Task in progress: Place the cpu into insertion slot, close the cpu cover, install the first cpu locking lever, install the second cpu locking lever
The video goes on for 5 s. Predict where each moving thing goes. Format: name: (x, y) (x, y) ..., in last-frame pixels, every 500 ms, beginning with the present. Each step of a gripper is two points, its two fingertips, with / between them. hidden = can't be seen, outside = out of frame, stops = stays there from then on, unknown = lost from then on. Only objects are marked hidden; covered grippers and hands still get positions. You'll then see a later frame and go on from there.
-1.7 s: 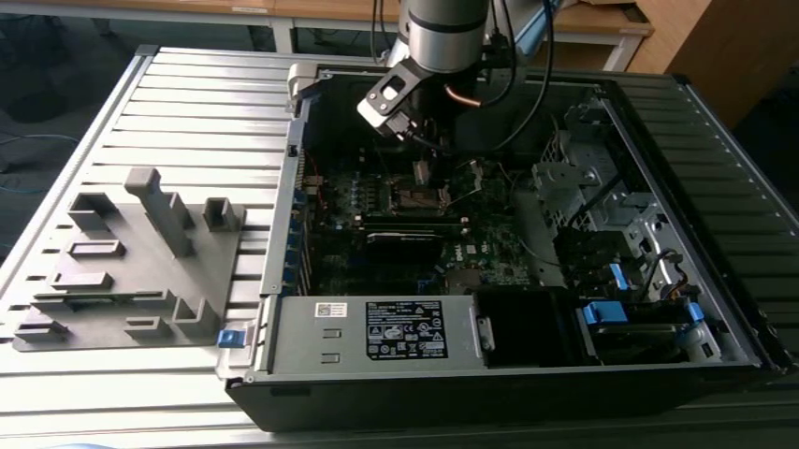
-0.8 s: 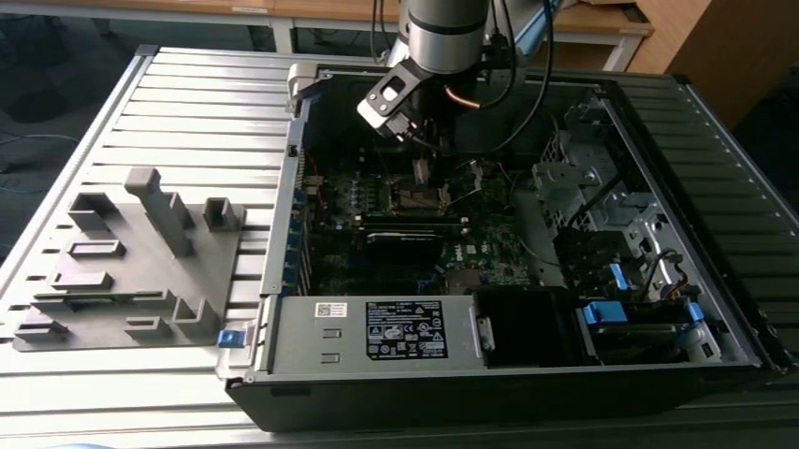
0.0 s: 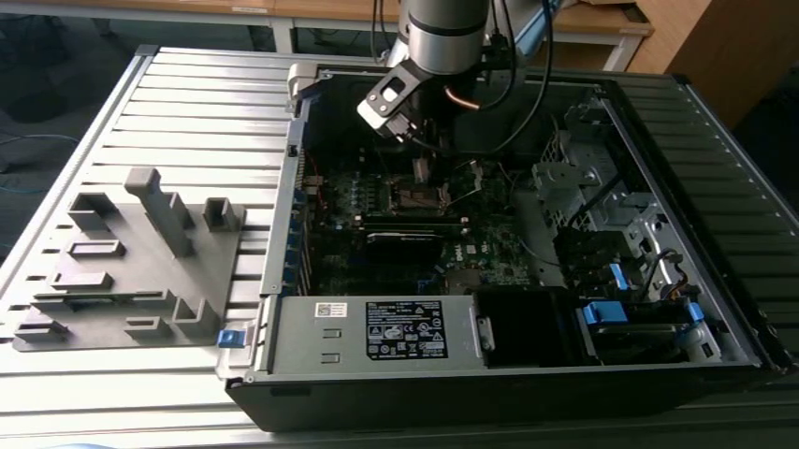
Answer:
square CPU chip: (433, 180) (432, 182) (430, 185) (428, 188) (426, 190) (424, 192) (422, 193) stops
gripper: (437, 183)/(432, 160) (434, 183)/(430, 160) (433, 184)/(429, 161) (430, 189)/(426, 166) (428, 192)/(424, 169) (427, 193)/(424, 171) (426, 195)/(422, 172) (426, 195)/(422, 172) (424, 197)/(420, 174) stops

